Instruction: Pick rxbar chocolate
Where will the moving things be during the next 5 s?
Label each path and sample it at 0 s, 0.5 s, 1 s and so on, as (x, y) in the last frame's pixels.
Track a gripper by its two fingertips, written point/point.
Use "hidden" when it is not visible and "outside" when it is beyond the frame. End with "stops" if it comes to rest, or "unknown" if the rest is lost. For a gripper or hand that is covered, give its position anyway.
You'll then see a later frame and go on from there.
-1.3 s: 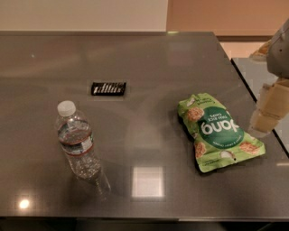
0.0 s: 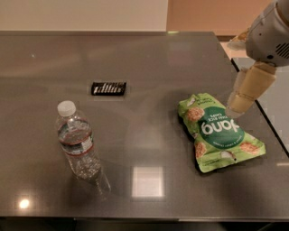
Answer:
robot gripper: (232, 114)/(230, 45) (210, 108)/(210, 45) (189, 102)/(191, 44) (170, 98)/(173, 45) (152, 94)/(154, 45) (139, 95)/(143, 49) (130, 98)/(134, 54) (121, 100)/(127, 59) (114, 102)/(121, 64) (111, 105)/(117, 68) (107, 106)/(112, 75)

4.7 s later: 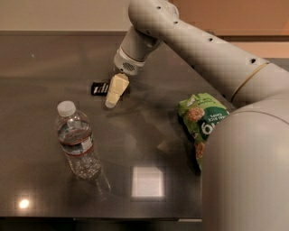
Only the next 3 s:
black RXBAR chocolate bar: (109, 89) (108, 90) (106, 92) (112, 93) (117, 94) (120, 84) (124, 67)
robot gripper: (110, 106)/(116, 69) (107, 103)/(112, 77) (108, 96)/(109, 85) (114, 92)/(113, 85) (120, 88)/(118, 85) (123, 77)/(120, 73) (128, 59)/(124, 55)

